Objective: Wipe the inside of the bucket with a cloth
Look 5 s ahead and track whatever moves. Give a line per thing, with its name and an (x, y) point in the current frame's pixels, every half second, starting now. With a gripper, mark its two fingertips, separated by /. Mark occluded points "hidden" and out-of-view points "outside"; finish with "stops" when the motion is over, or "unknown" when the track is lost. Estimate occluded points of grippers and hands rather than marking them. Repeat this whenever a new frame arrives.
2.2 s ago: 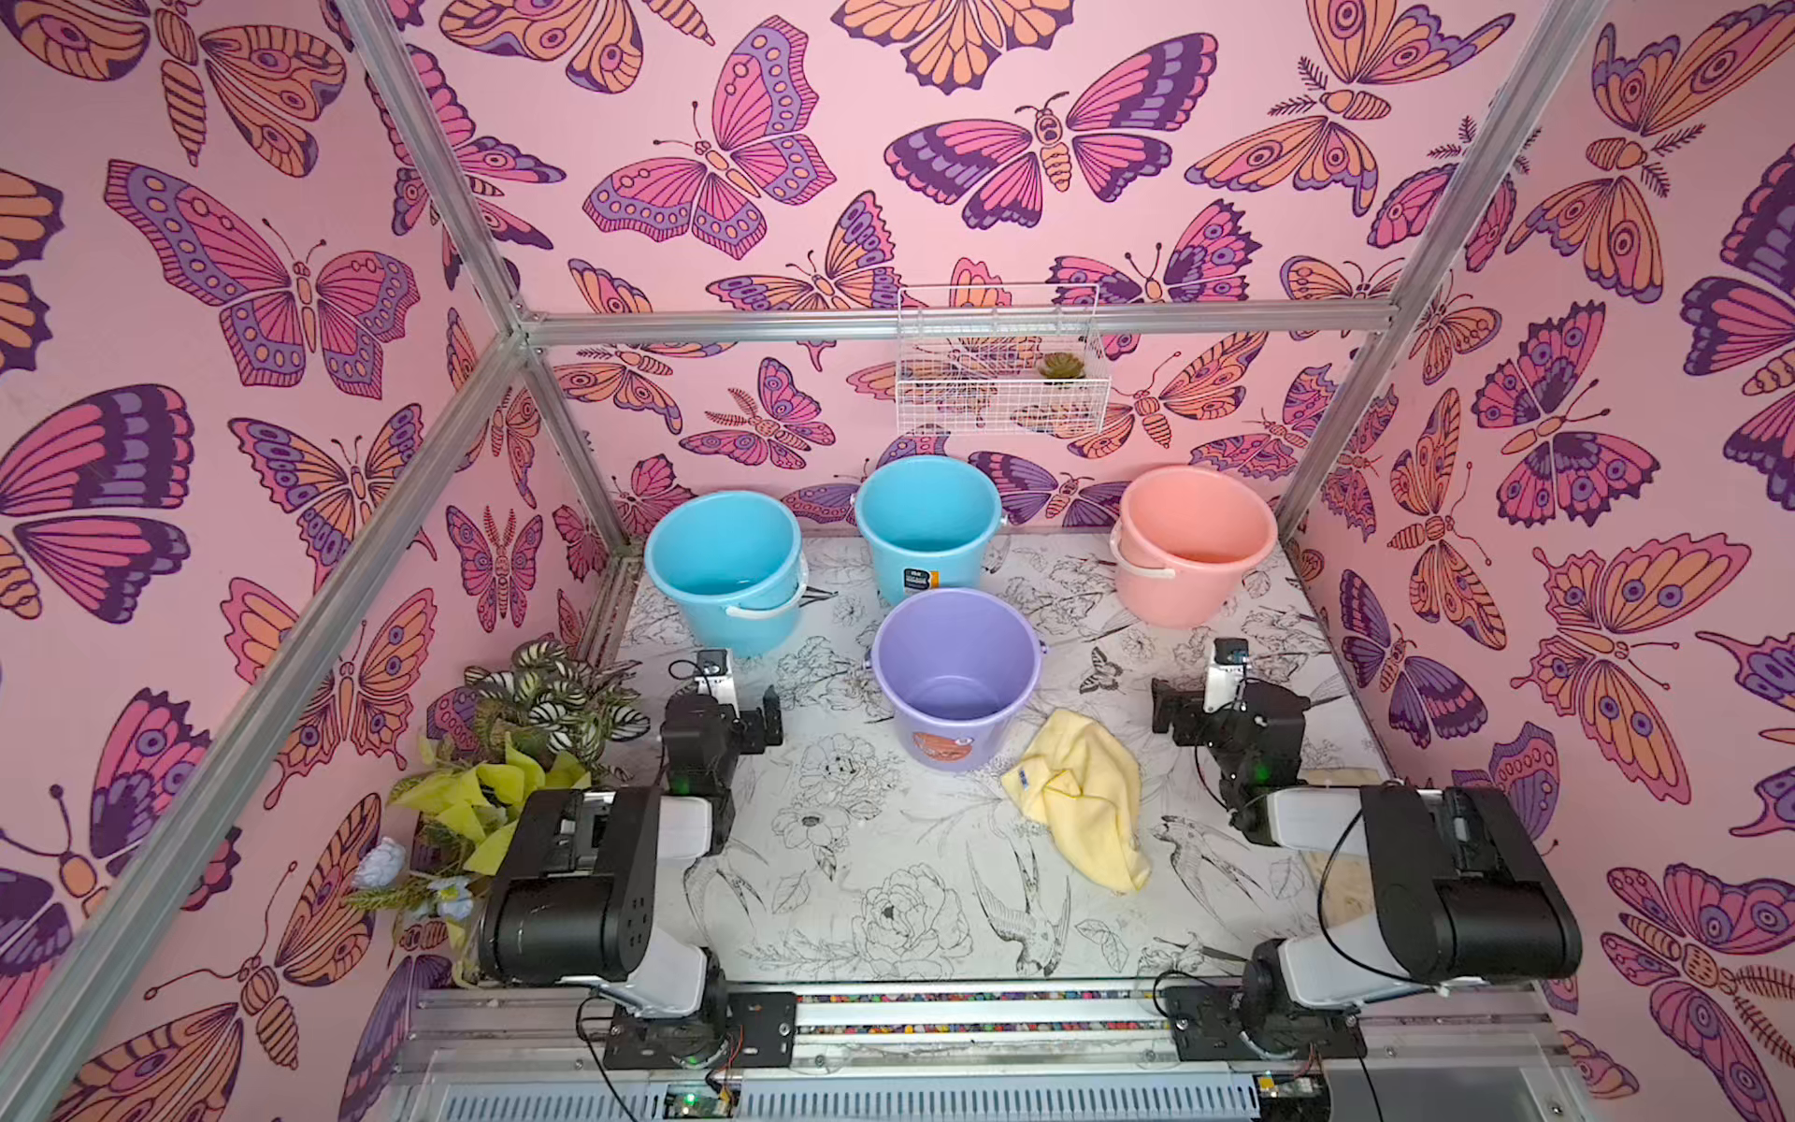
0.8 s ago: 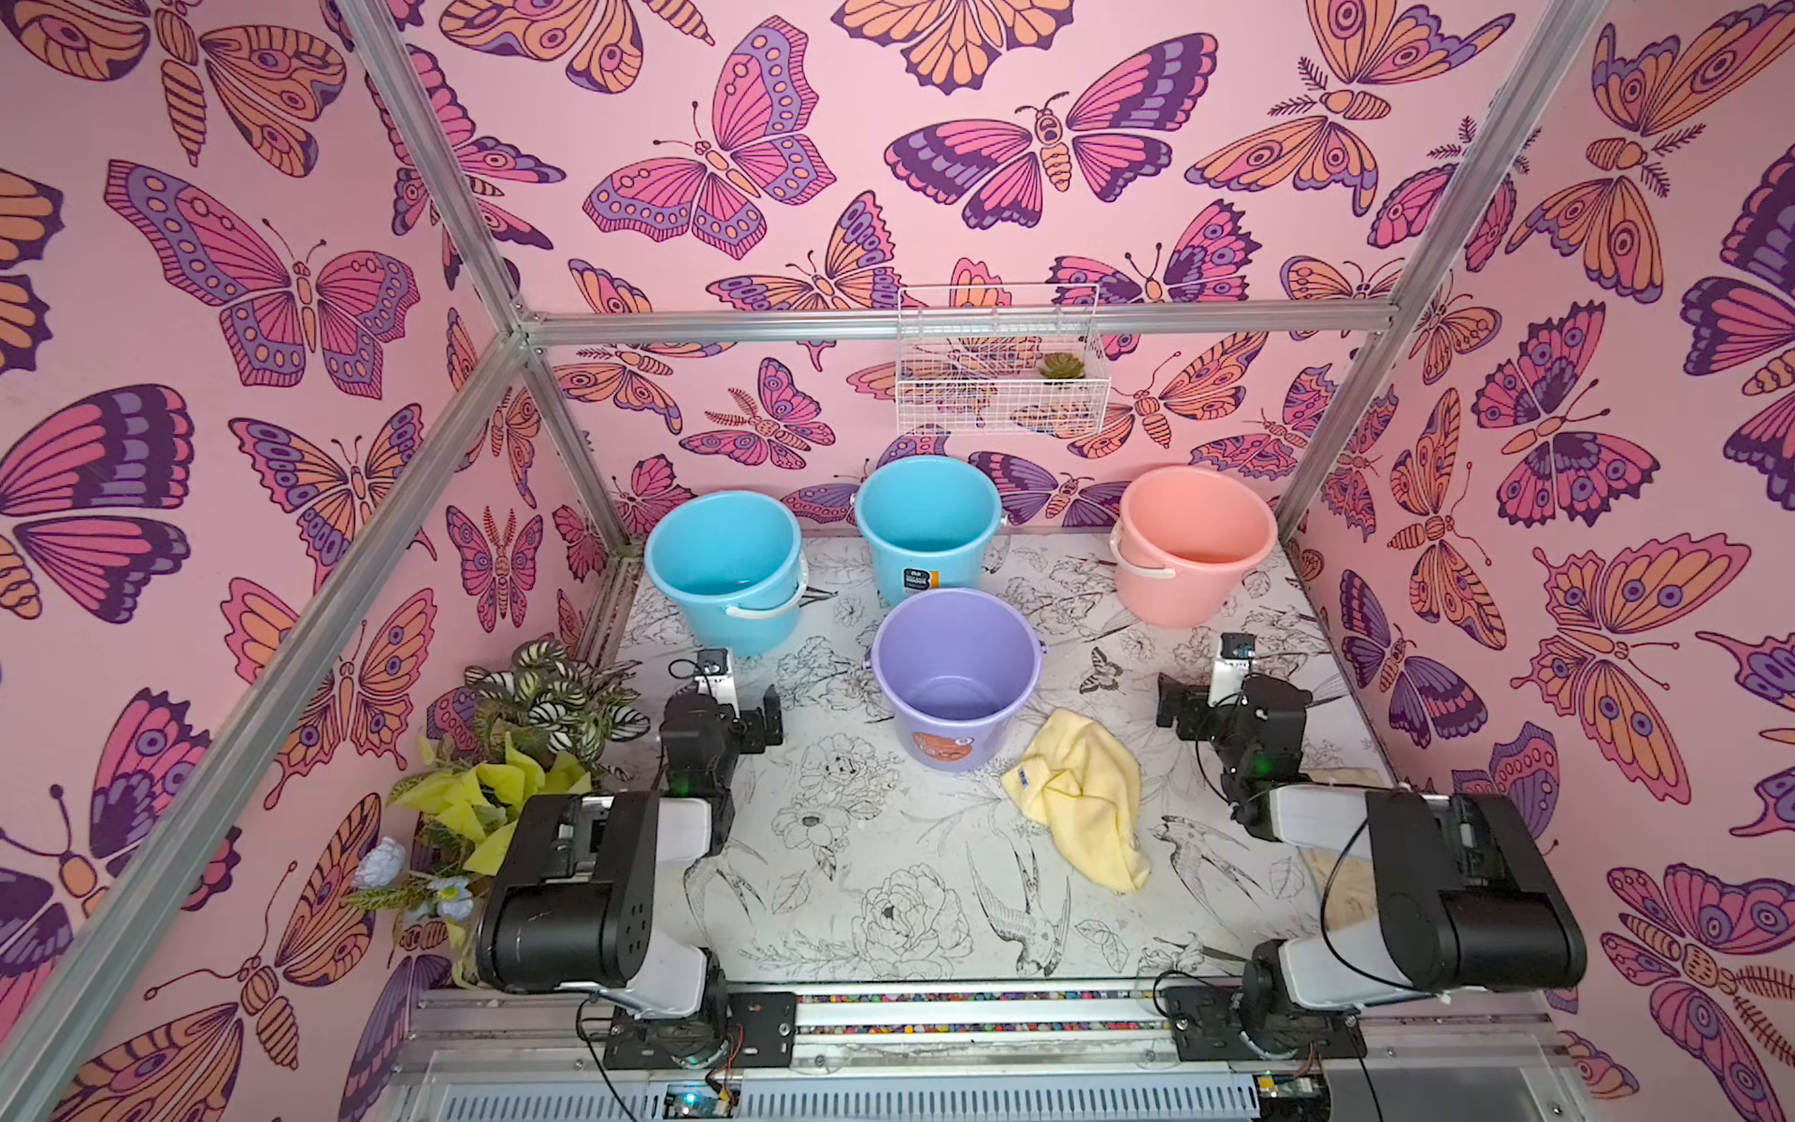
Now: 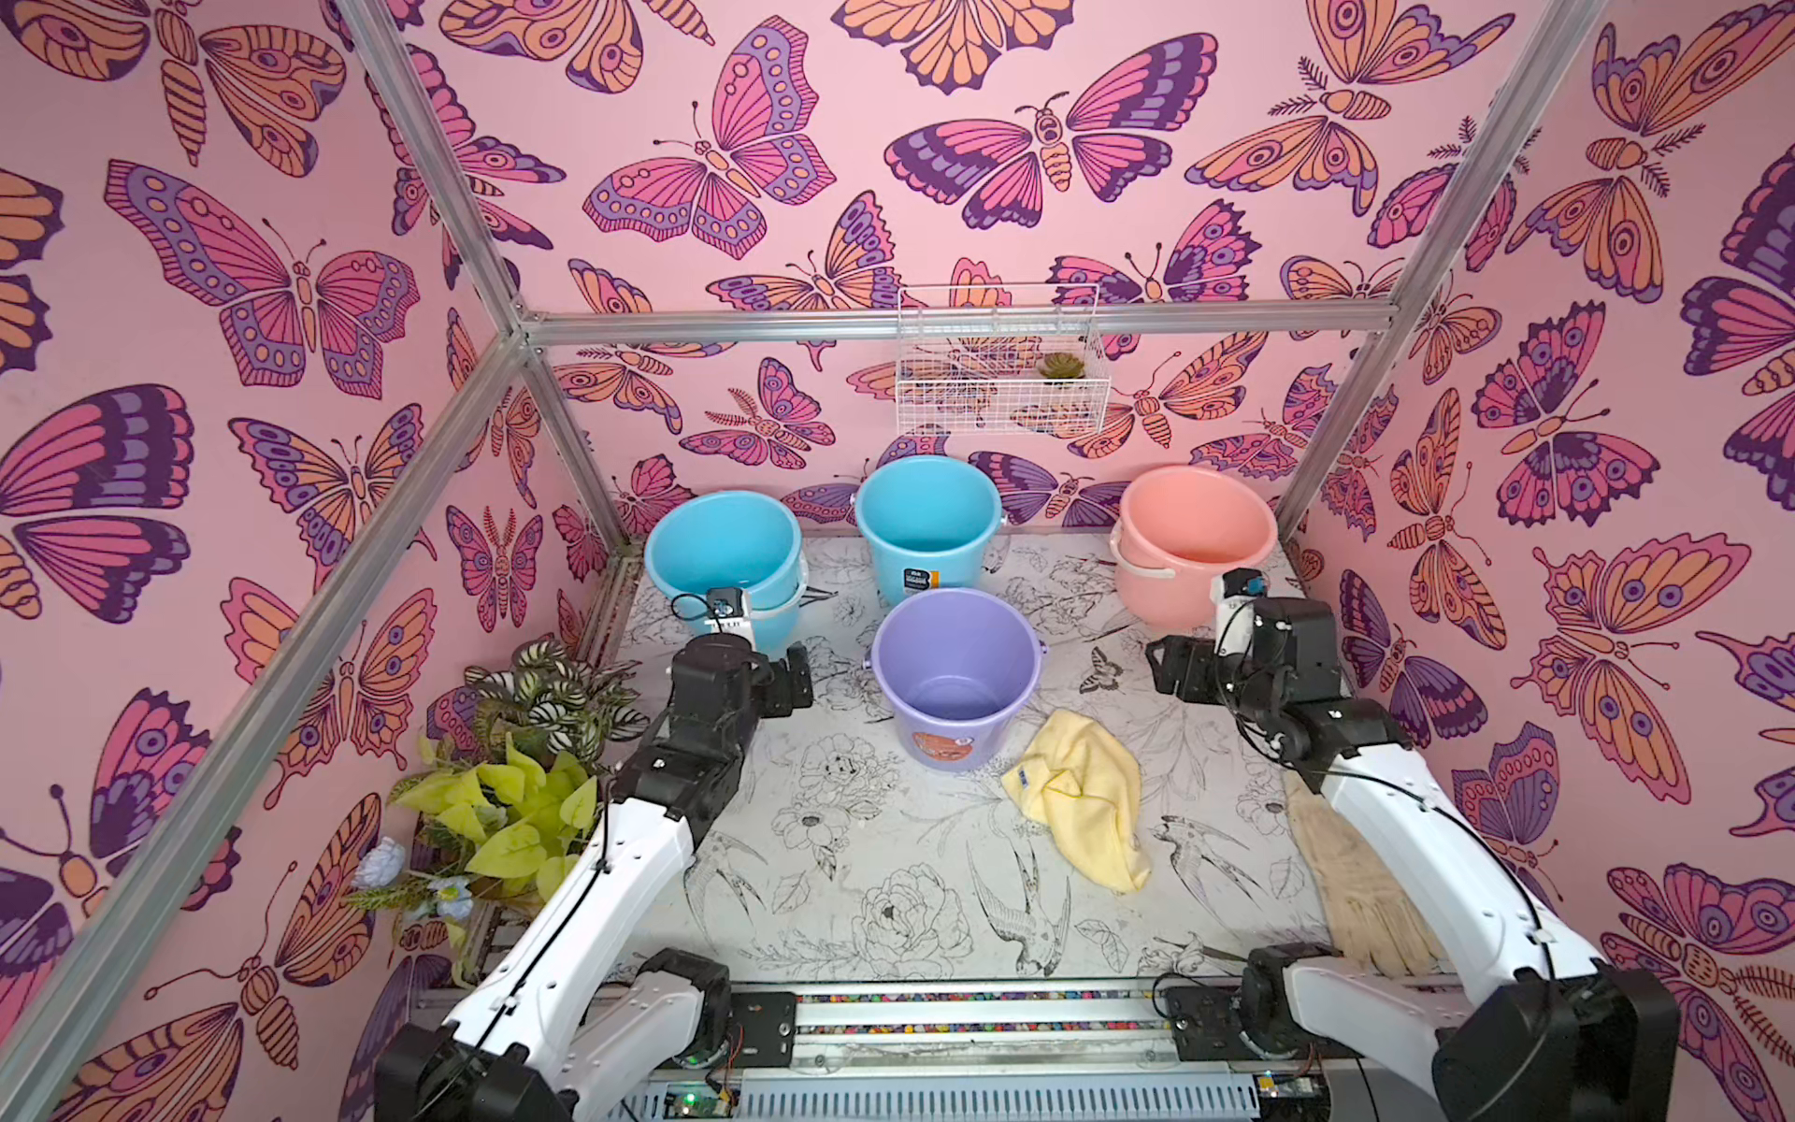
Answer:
purple bucket: (956, 676) (956, 676) (956, 676) (956, 676) (956, 676) (956, 676) (956, 676) (961, 682) (970, 695) (984, 718) (998, 737)
yellow cloth: (1083, 794) (1083, 794) (1083, 794) (1090, 782) (1097, 770) (1111, 737) (1131, 715) (1146, 717) (1153, 717) (1141, 684) (1092, 674)
robot's left gripper: (725, 651)/(797, 647) (747, 711)/(817, 699) (751, 731)/(820, 715) (756, 726)/(823, 708) (781, 714)/(842, 697) (827, 713)/(874, 690) (872, 726)/(908, 699) (888, 715)/(905, 701) (897, 710)/(901, 707) (906, 717)/(911, 715) (918, 726)/(922, 725)
robot's right gripper: (1153, 646)/(1210, 653) (1102, 737)/(1153, 740) (1089, 802)/(1134, 802) (1102, 811)/(1117, 811) (1117, 783)/(1118, 783) (1134, 709)/(1135, 709) (1153, 689)/(1155, 689) (1172, 696)/(1174, 696) (1182, 703)/(1183, 703) (1169, 660)/(1171, 660) (1090, 626)/(1091, 625)

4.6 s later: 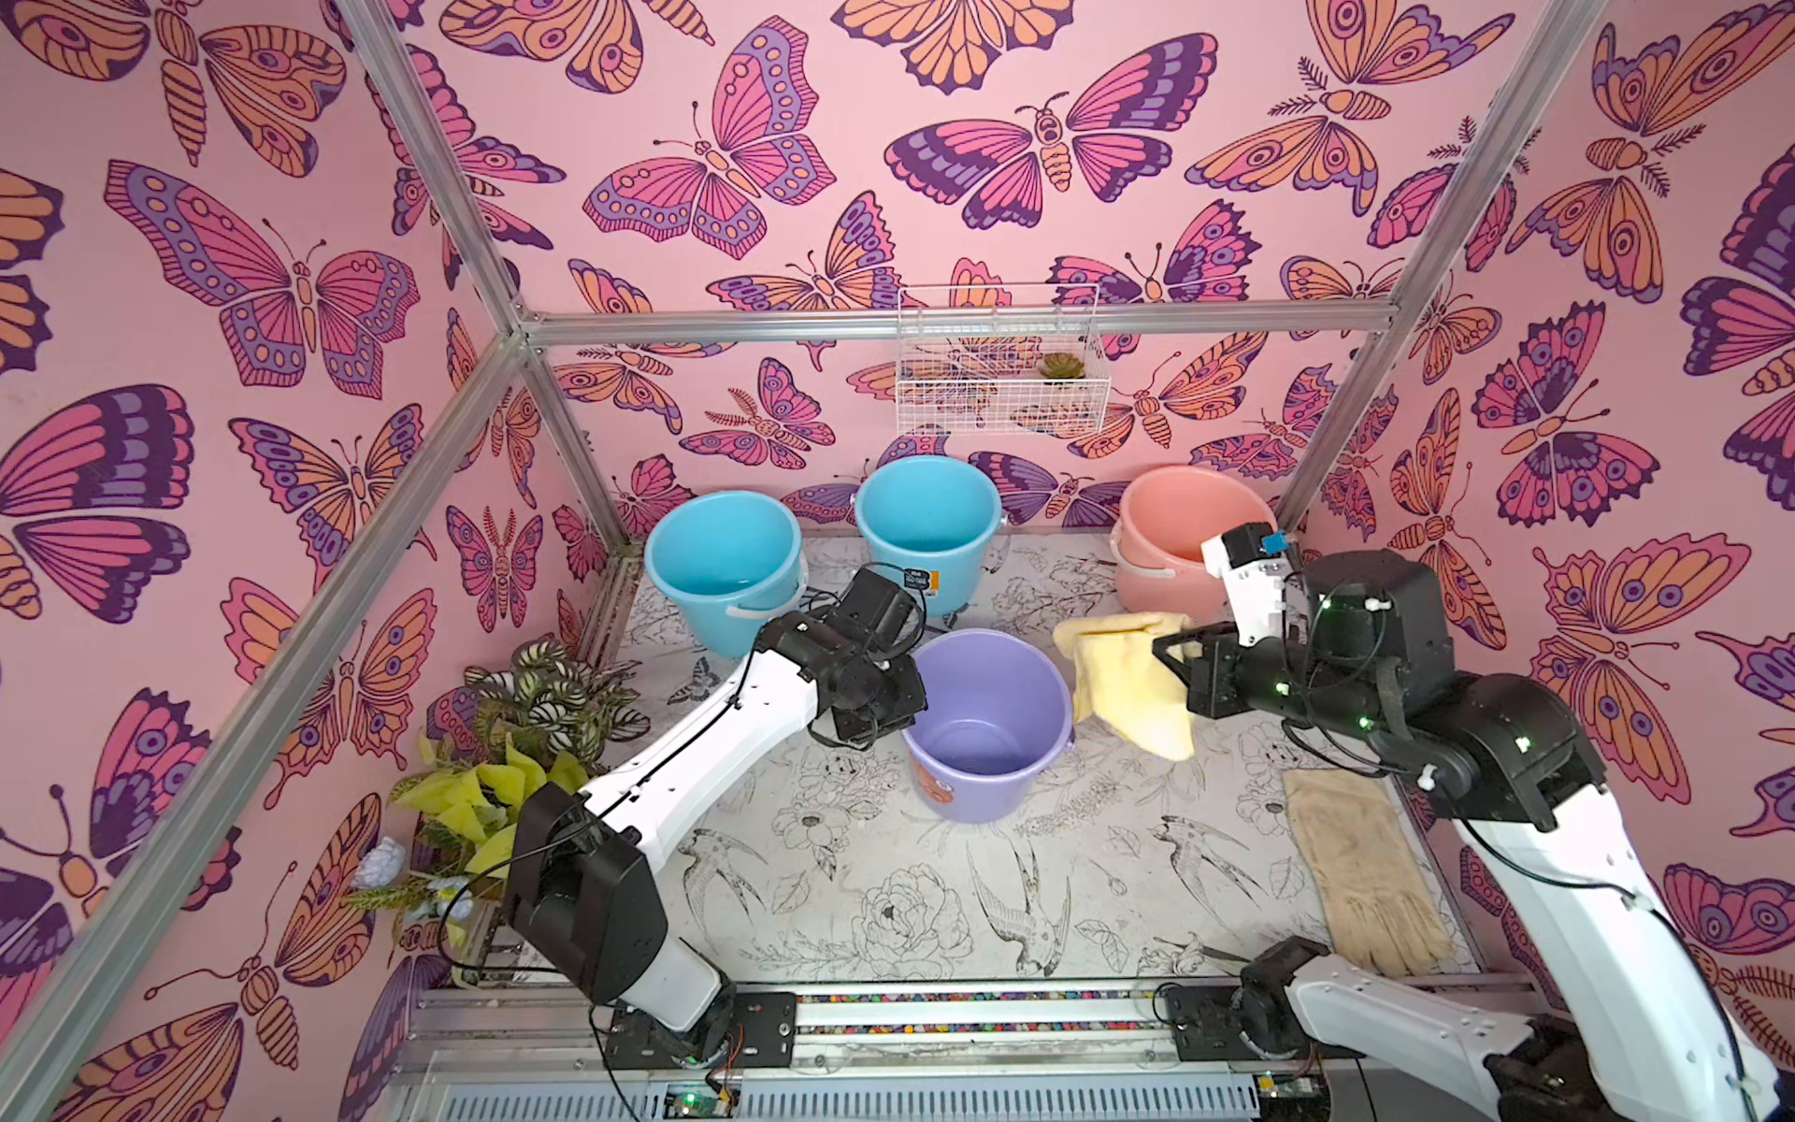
purple bucket: (987, 724) (1001, 741) (1007, 741) (1014, 743) (1026, 750) (1024, 755) (1023, 755) (1028, 752) (1025, 747) (1029, 746) (1013, 729)
yellow cloth: (1127, 676) (1083, 673) (1052, 659) (1024, 718) (1009, 758) (996, 774) (995, 777) (996, 775) (991, 774) (990, 760) (982, 726)
robot's left gripper: (908, 720)/(912, 718) (921, 728)/(926, 727) (928, 728)/(932, 727) (938, 730)/(942, 729) (947, 738)/(952, 738) (945, 742)/(950, 742) (947, 738)/(951, 738) (949, 734)/(954, 734) (948, 733)/(952, 733) (948, 731)/(952, 731) (933, 724)/(938, 724)
robot's right gripper: (1156, 649)/(1158, 649) (1075, 627)/(1076, 627) (1069, 615)/(1070, 615) (1024, 678)/(1026, 678) (993, 722)/(994, 722) (972, 732)/(973, 731) (981, 743)/(1014, 732) (985, 751)/(1050, 727) (972, 766)/(1027, 743) (979, 756)/(982, 754) (987, 707)/(989, 705)

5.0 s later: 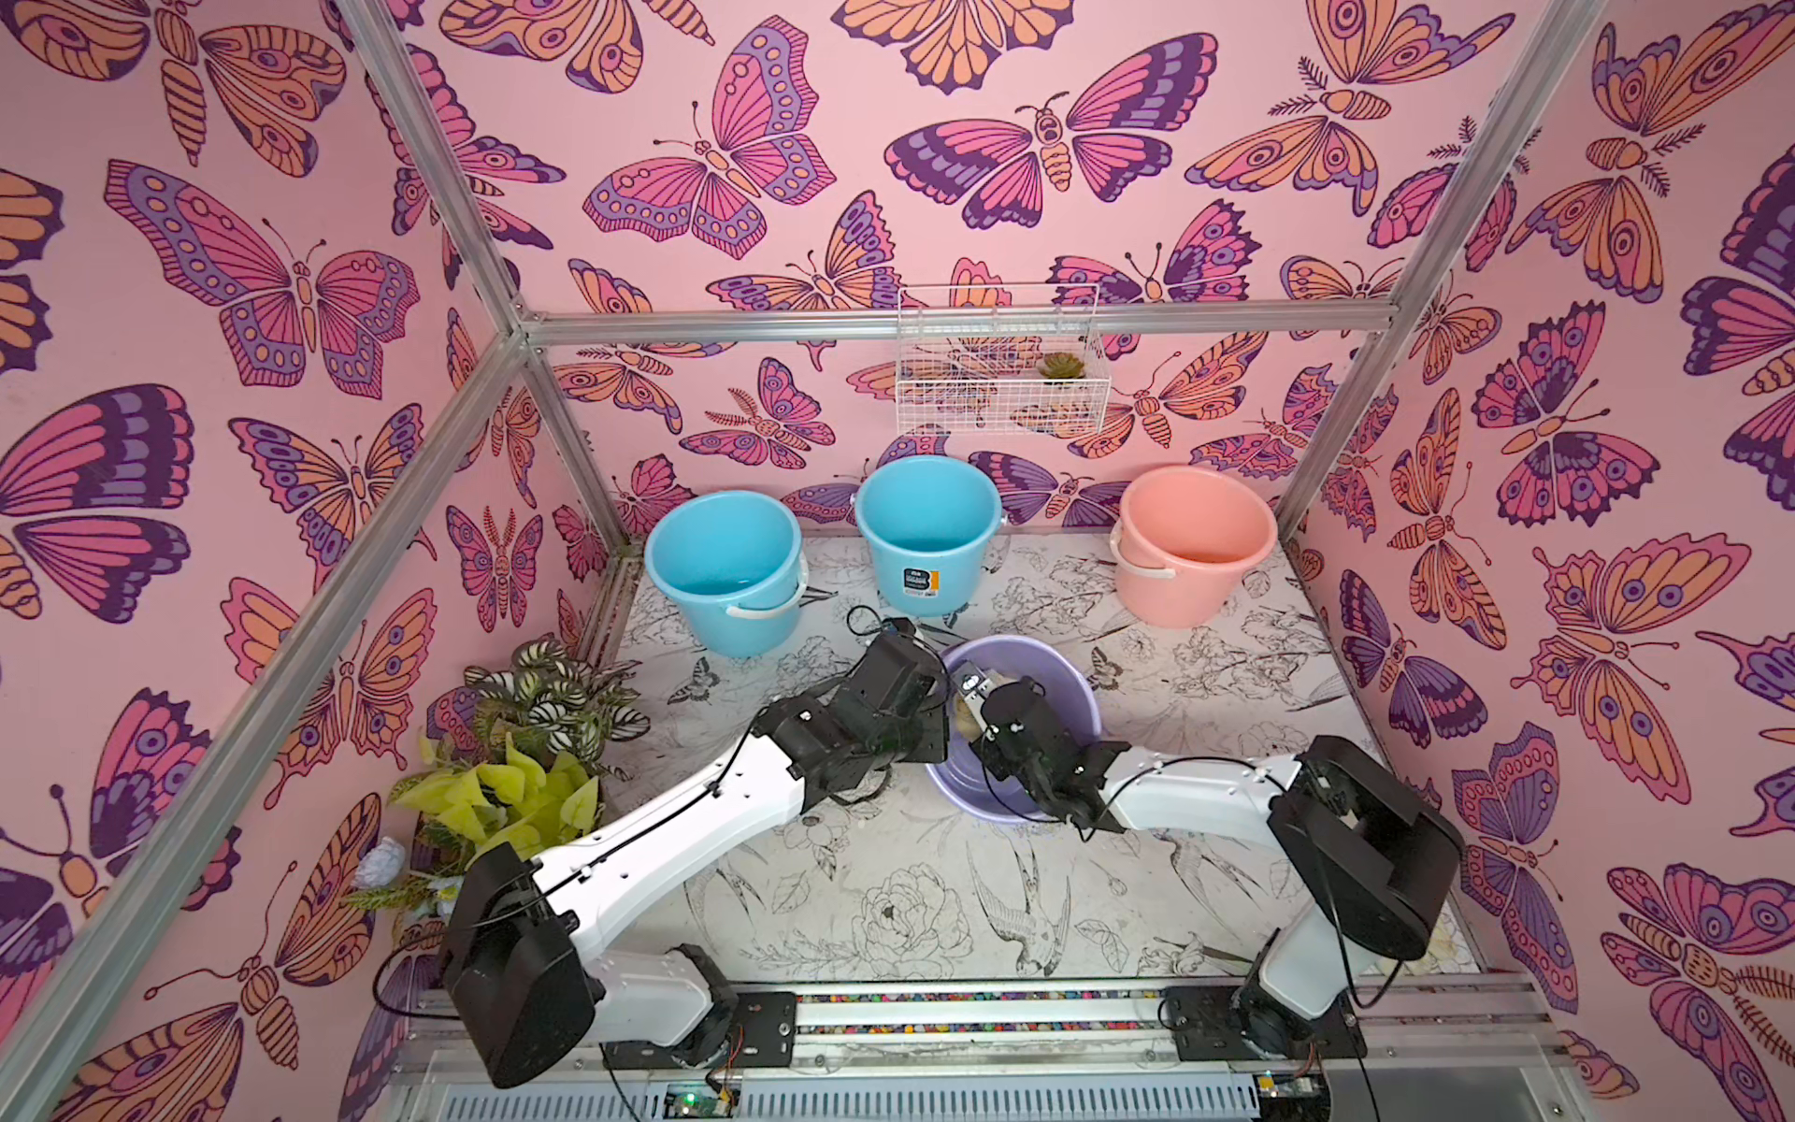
yellow cloth: (982, 726) (1008, 767) (1015, 799) (991, 774) (991, 740) (1025, 738) (1041, 799) (996, 799) (990, 759) (1011, 745) (1043, 761)
robot's right gripper: (987, 707)/(989, 705) (1017, 729)/(1019, 726) (1020, 804)/(1021, 800) (975, 775)/(976, 772) (993, 717)/(996, 714) (1036, 716)/(1037, 713) (1042, 783)/(1043, 779) (995, 798)/(995, 794) (979, 752)/(982, 749) (1008, 719)/(1010, 716) (1042, 730)/(1042, 726)

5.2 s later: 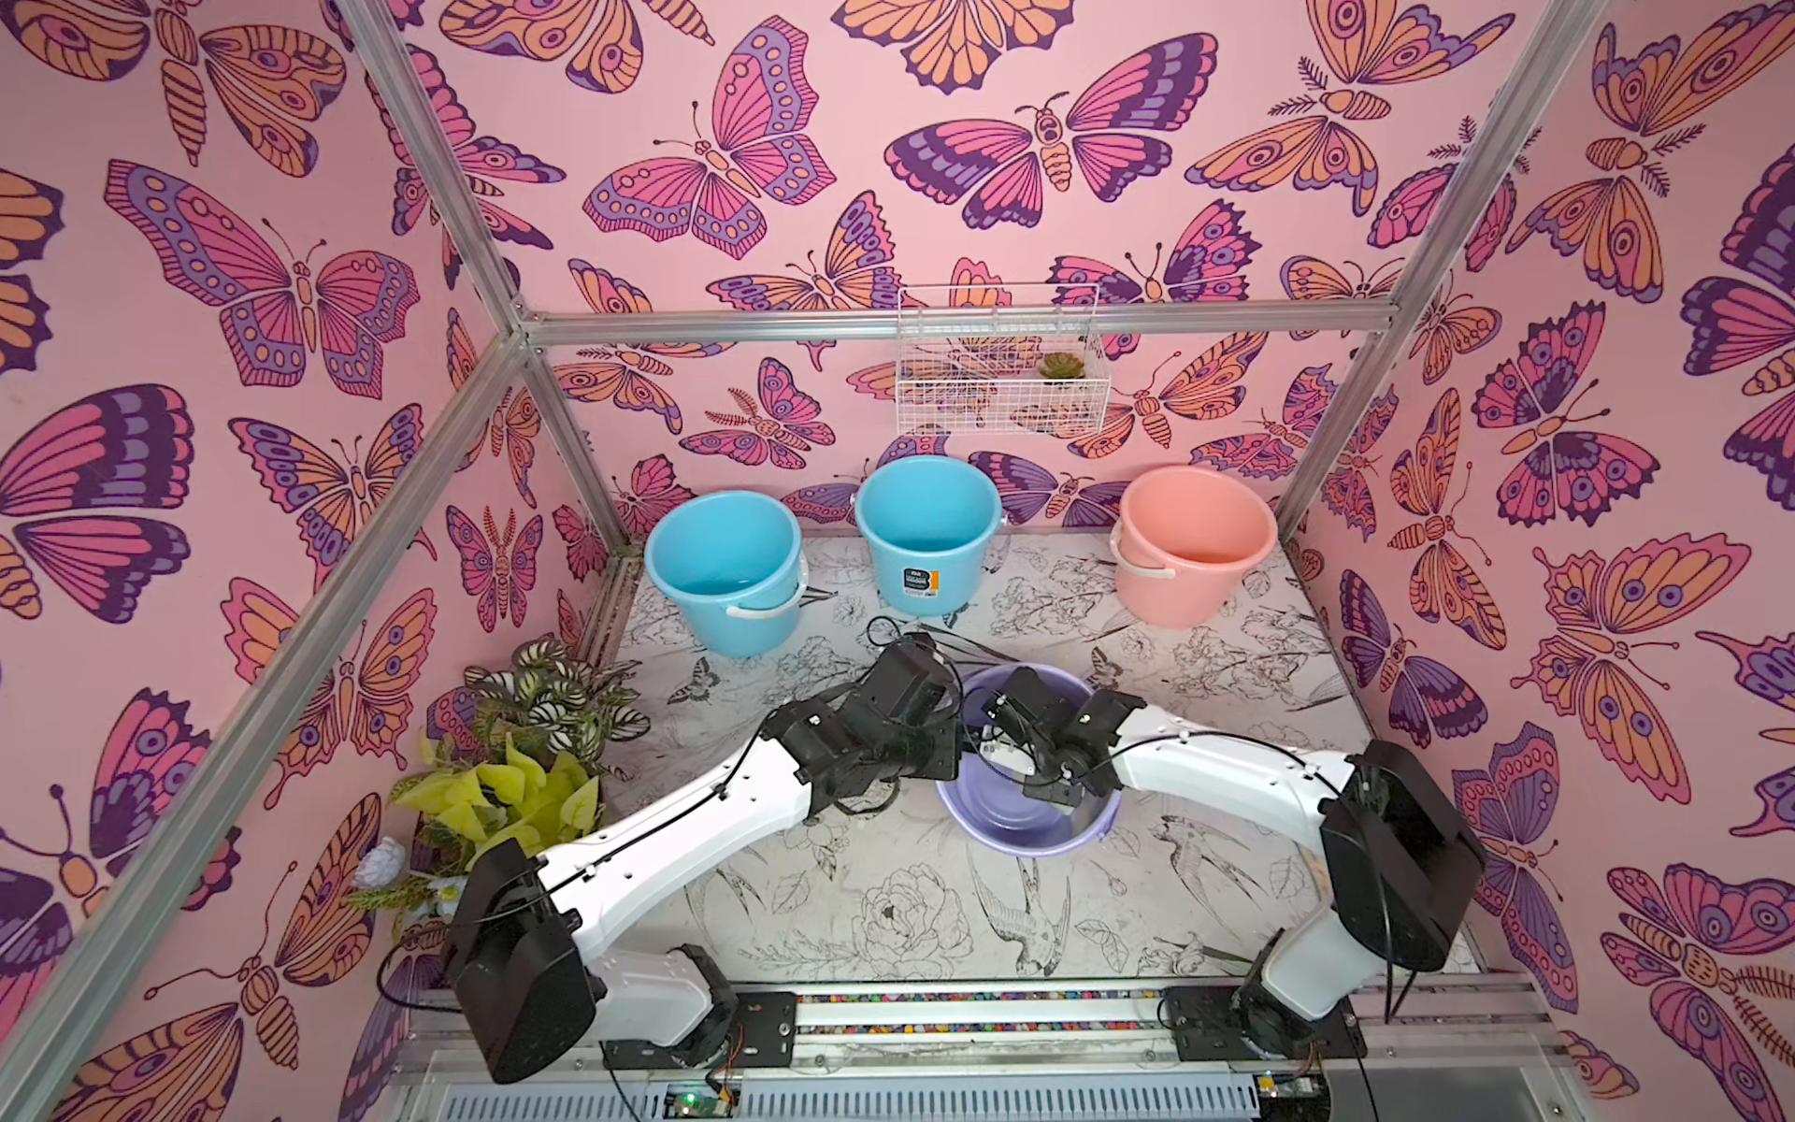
yellow cloth: (1055, 771) (1016, 777) (1008, 734) (1014, 705) (1005, 714) (996, 729) (993, 735) (1001, 729) (1021, 710) (1018, 721) (1013, 744)
robot's right gripper: (1046, 760)/(1046, 756) (1012, 790)/(1013, 786) (1019, 719)/(1021, 715) (1028, 689)/(1028, 685) (1003, 710)/(1003, 706) (992, 729)/(992, 725) (991, 744)/(991, 740) (1009, 734)/(1009, 730) (1036, 700)/(1036, 696) (1045, 709)/(1045, 706) (1031, 744)/(1031, 741)

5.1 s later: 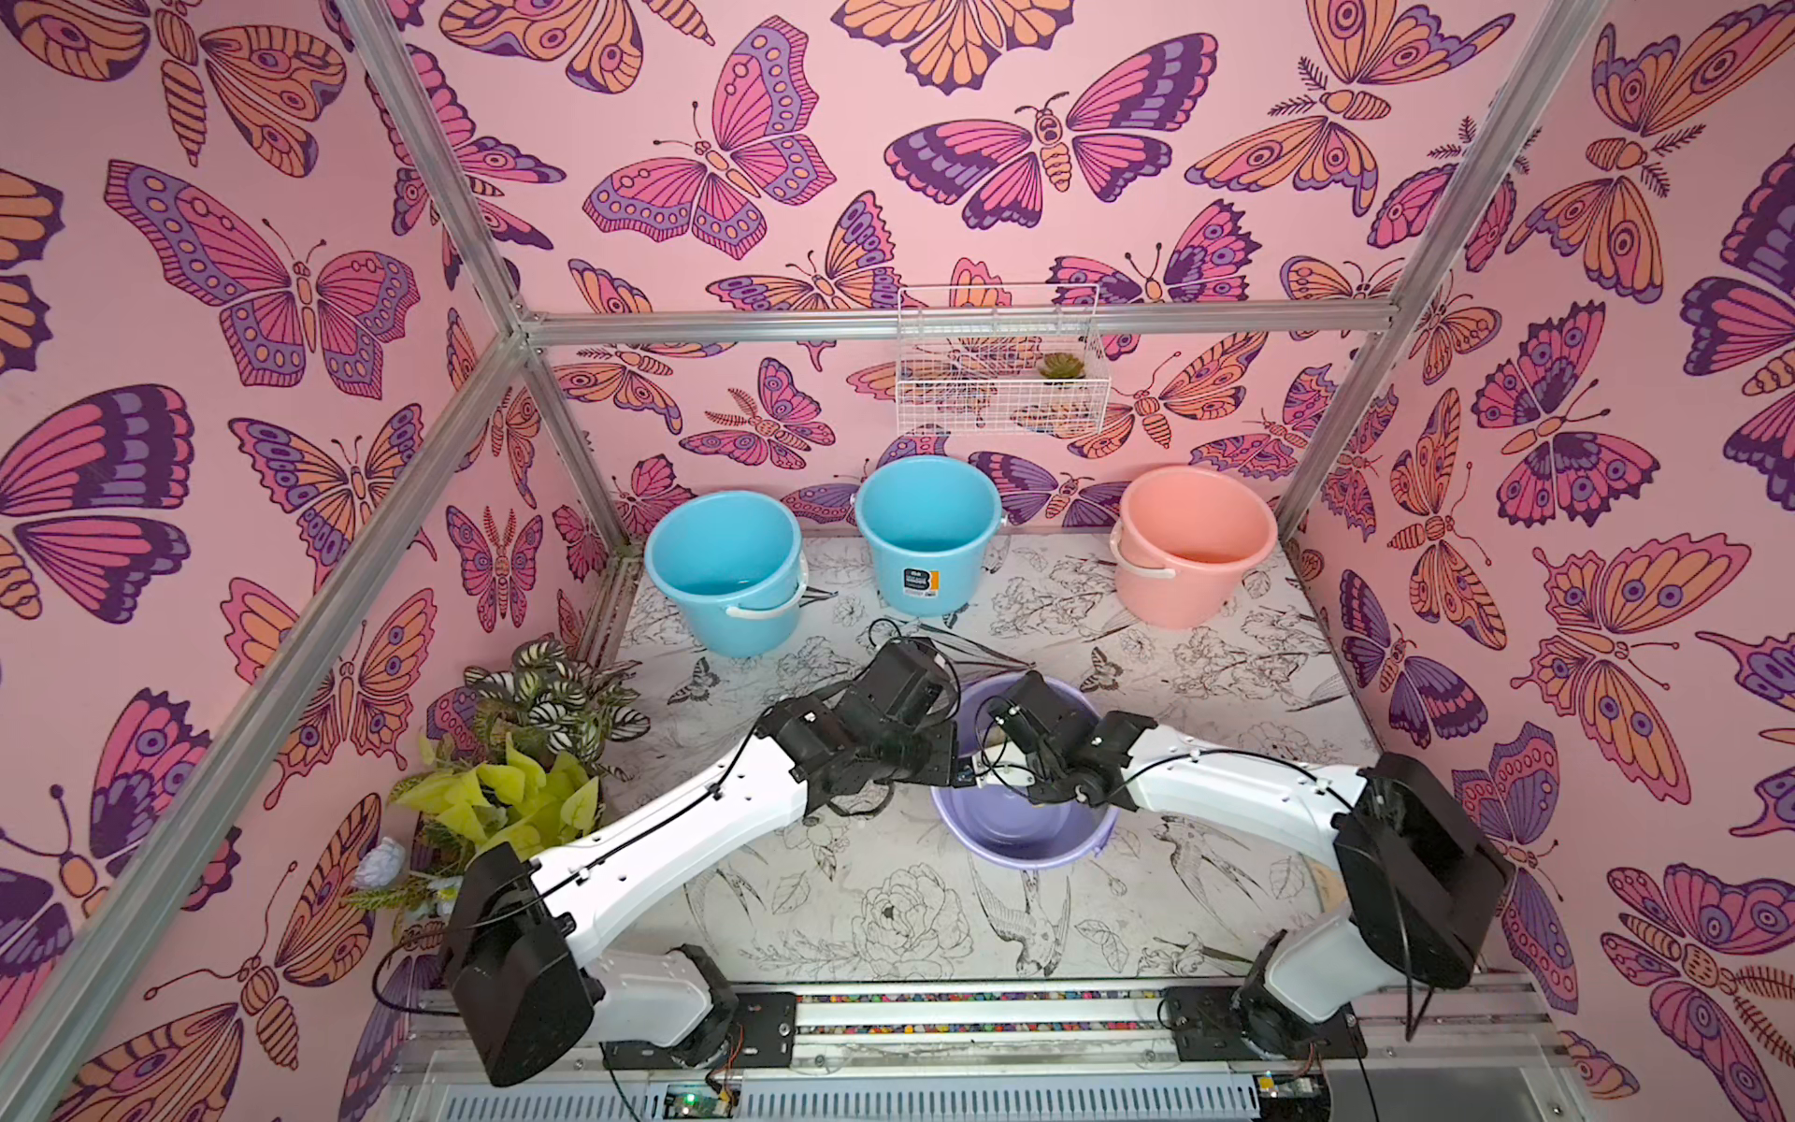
yellow cloth: (1013, 749) (1015, 743) (1043, 741) (1058, 783) (1051, 805) (1043, 809) (1038, 805) (1032, 802) (1027, 799) (990, 808) (992, 808)
robot's right gripper: (1028, 749)/(1027, 745) (1026, 751)/(1025, 748) (1048, 716)/(1049, 712) (1063, 764)/(1065, 761) (1055, 800)/(1058, 797) (1033, 814)/(1036, 812) (1026, 822)/(1029, 819) (1032, 797)/(1035, 795) (1028, 792)/(1032, 791) (984, 810)/(987, 810) (973, 820)/(976, 820)

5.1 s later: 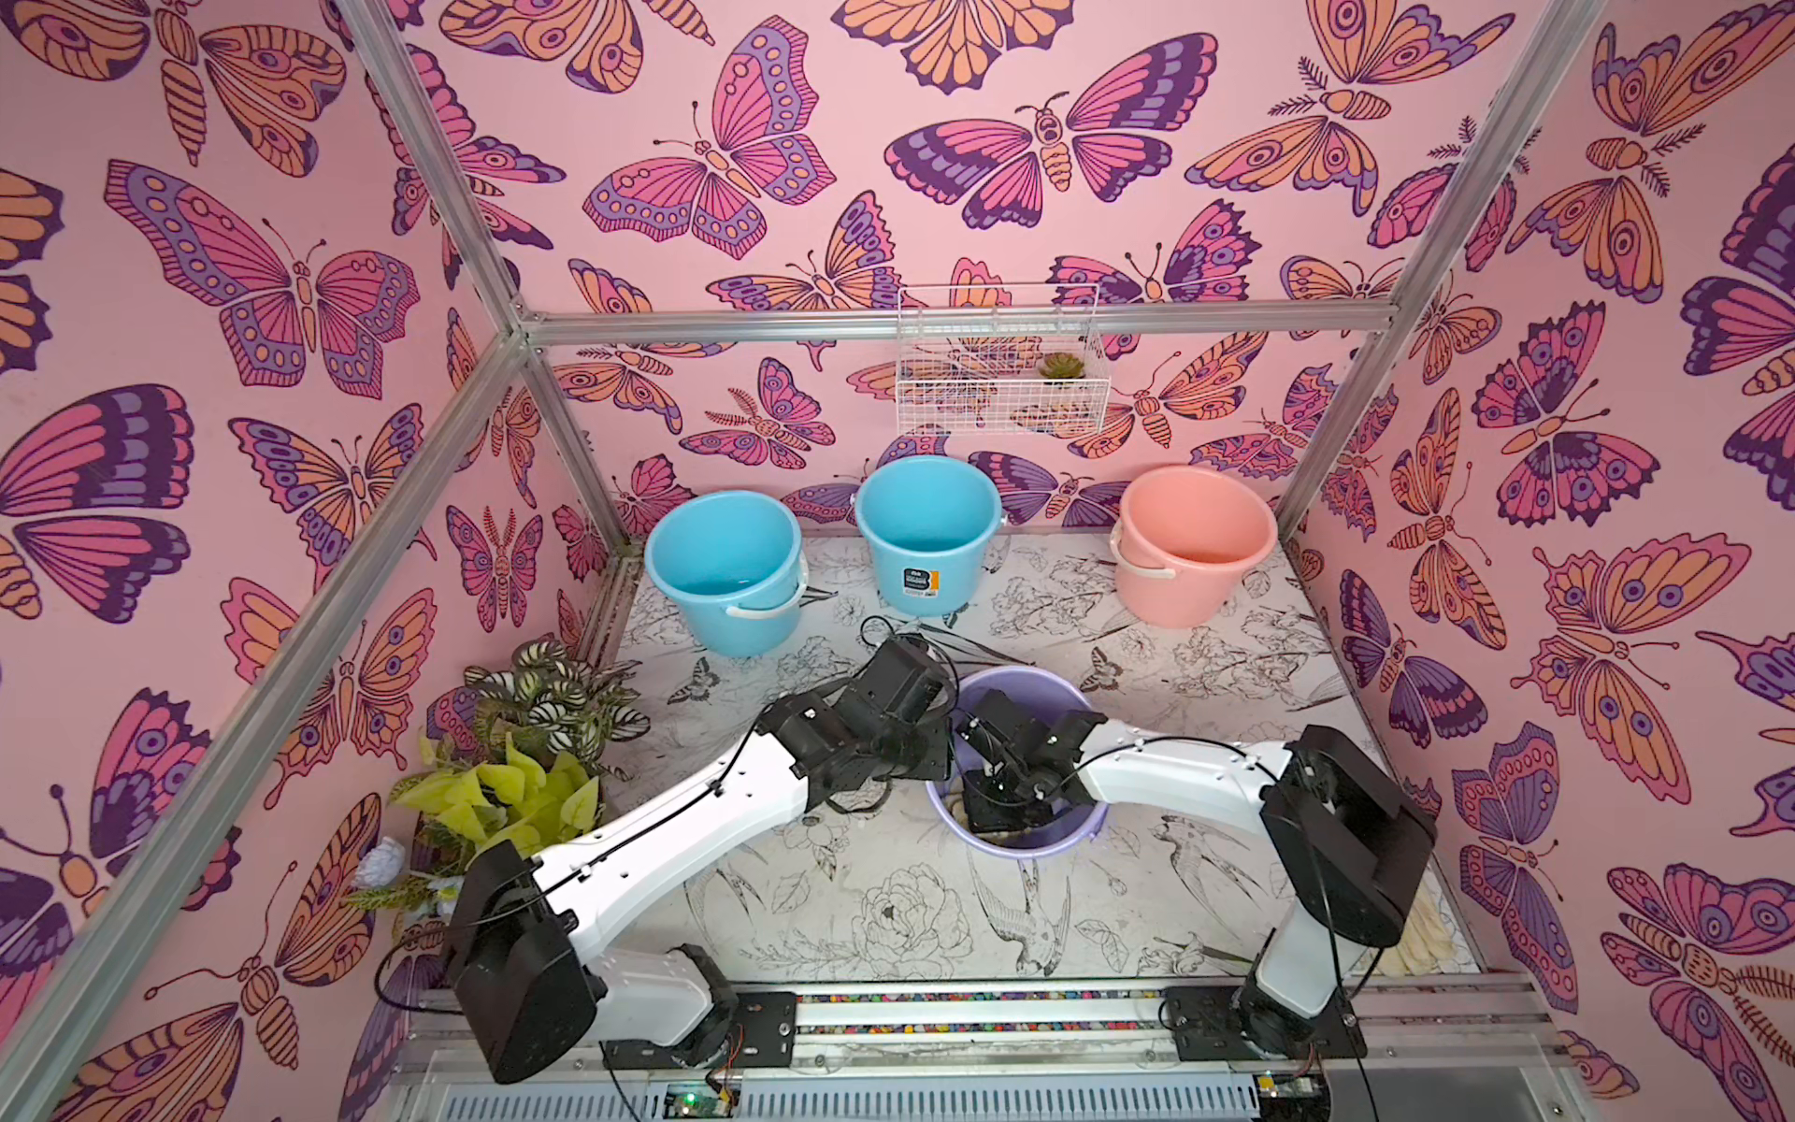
yellow cloth: (993, 808) (985, 794) (979, 780) (976, 777) (983, 779) (984, 773) (984, 767) (986, 760) (995, 744) (1019, 725) (1077, 729)
robot's right gripper: (973, 821)/(976, 821) (976, 813)/(979, 813) (967, 779)/(970, 780) (957, 768)/(959, 770) (963, 766)/(965, 769) (960, 766)/(962, 769) (977, 769)/(979, 771) (976, 756)/(979, 757) (985, 732)/(987, 728) (1010, 693)/(1012, 689) (1086, 708)/(1089, 705)

